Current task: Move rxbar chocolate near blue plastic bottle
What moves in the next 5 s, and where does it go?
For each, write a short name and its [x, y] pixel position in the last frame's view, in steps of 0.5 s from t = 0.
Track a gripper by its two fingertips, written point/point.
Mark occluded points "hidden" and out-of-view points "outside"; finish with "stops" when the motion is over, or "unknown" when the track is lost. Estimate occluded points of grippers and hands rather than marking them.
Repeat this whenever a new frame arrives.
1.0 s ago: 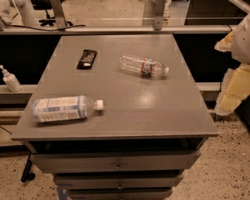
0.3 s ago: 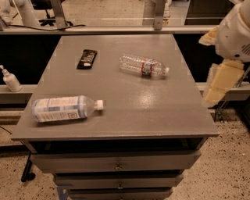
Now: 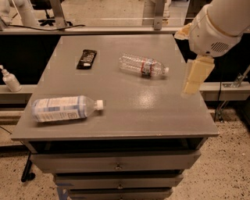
robot gripper: [185, 95]/[175, 36] [156, 87]/[143, 31] [146, 84]/[132, 30] [134, 82]/[125, 29] [115, 77]/[114, 29] [98, 77]/[104, 32] [90, 78]/[100, 37] [85, 77]/[97, 40] [83, 73]/[96, 42] [82, 70]/[96, 45] [82, 68]/[95, 48]

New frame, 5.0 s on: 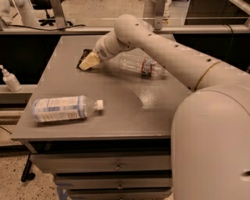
black rxbar chocolate bar: [87, 59] [89, 55] [89, 55] [89, 57] [93, 67] [101, 75] [108, 82] [113, 87] [115, 90] [116, 94] [116, 96]
robot gripper: [82, 68]/[95, 48] [87, 58]/[92, 50] [88, 56]/[90, 52] [87, 57]/[88, 54] [91, 65]/[91, 62] [101, 74]/[101, 71] [109, 81]/[109, 78] [115, 87]/[115, 84] [116, 91]/[116, 88] [117, 103]/[117, 83] [131, 107]/[130, 69]

